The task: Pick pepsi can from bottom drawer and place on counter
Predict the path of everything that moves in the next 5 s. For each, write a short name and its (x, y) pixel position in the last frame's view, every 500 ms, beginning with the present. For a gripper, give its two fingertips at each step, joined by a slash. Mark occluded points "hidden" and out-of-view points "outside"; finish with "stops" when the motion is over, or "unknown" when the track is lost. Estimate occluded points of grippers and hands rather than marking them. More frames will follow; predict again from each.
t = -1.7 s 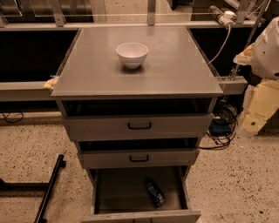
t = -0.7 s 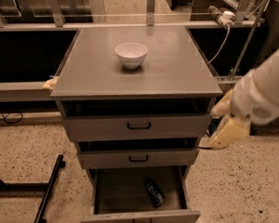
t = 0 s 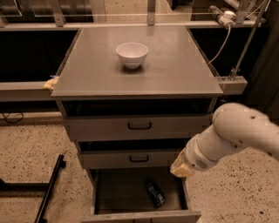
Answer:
robot gripper: (173, 173)/(171, 170) (171, 176)/(170, 173) (170, 179)/(169, 176) (166, 177)/(165, 174) (157, 165)/(157, 162) (158, 167)/(157, 165) (159, 175)/(158, 172) (159, 182)/(159, 180) (158, 186)/(158, 183) (156, 188)/(156, 185) (154, 189)/(154, 186)

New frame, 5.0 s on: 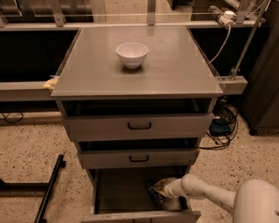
blue pepsi can: (156, 194) (156, 194) (156, 194) (156, 194) (156, 194) (157, 192) (160, 192) (163, 192) (165, 186) (162, 177) (161, 163)
robot gripper: (154, 189)/(154, 186) (153, 200)/(159, 178) (153, 204)/(161, 176) (154, 205)/(162, 177) (154, 205)/(162, 179) (156, 203)/(162, 185) (159, 202)/(164, 186) (164, 202)/(167, 185) (167, 197)/(169, 179) (167, 188)/(167, 169) (167, 174)/(166, 154)

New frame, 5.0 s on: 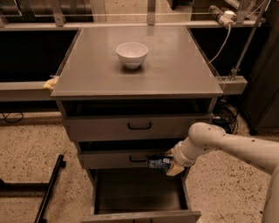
blue pepsi can: (161, 163) (163, 161) (165, 157) (162, 139) (150, 97) (147, 84) (154, 77) (161, 64) (162, 59) (162, 64) (162, 68)
robot gripper: (167, 174)/(166, 154) (170, 173)/(167, 152) (173, 170)/(169, 147) (173, 154)/(167, 127) (166, 114)/(155, 82) (162, 101)/(151, 68) (167, 93)/(158, 62) (170, 79)/(167, 50) (168, 74)/(168, 46) (166, 77)/(169, 52) (166, 81)/(169, 57)

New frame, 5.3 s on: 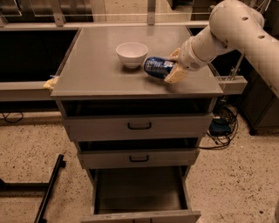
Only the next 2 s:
blue pepsi can: (162, 69) (162, 72) (163, 75) stops
robot gripper: (165, 81)/(169, 57) (165, 85)/(168, 56) (164, 89)/(169, 49) (165, 83)/(174, 31) (167, 71)/(176, 16)

